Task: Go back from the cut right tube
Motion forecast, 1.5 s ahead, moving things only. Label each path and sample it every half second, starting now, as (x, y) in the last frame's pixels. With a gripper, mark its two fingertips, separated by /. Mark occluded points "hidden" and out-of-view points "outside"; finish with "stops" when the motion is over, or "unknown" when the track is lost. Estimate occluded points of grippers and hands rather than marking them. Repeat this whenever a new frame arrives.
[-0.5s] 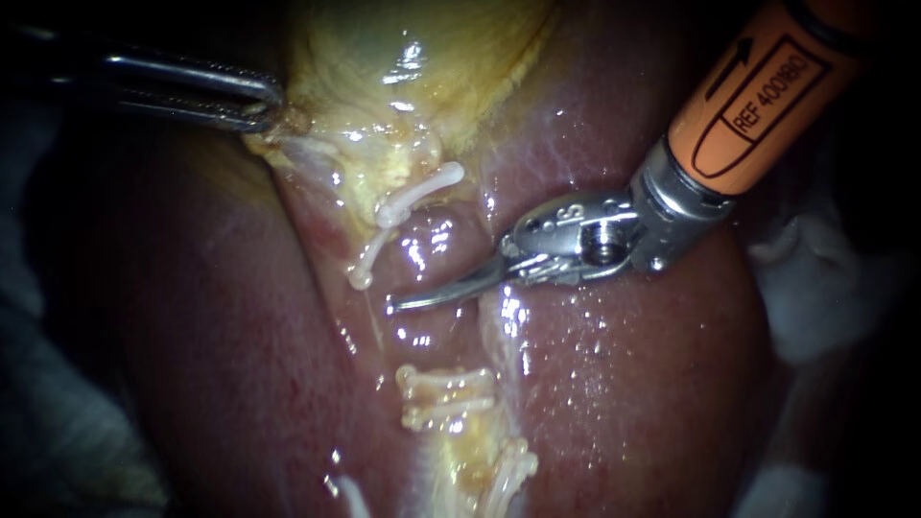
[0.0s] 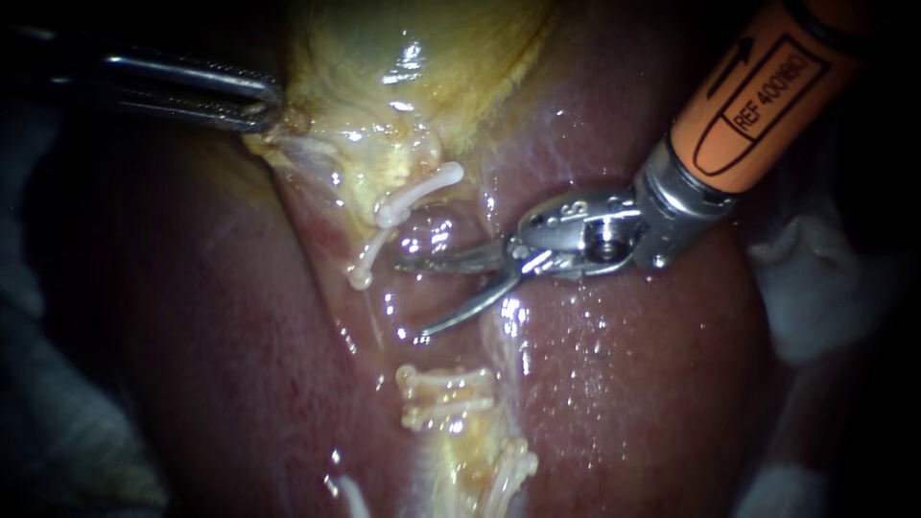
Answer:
left gripper: (282, 95)/(271, 124) (279, 92)/(267, 122) (288, 98)/(276, 129) (302, 108)/(291, 138)
right gripper: (393, 265)/(416, 338) (477, 262)/(485, 343) (550, 253)/(549, 340) (563, 250)/(566, 337)

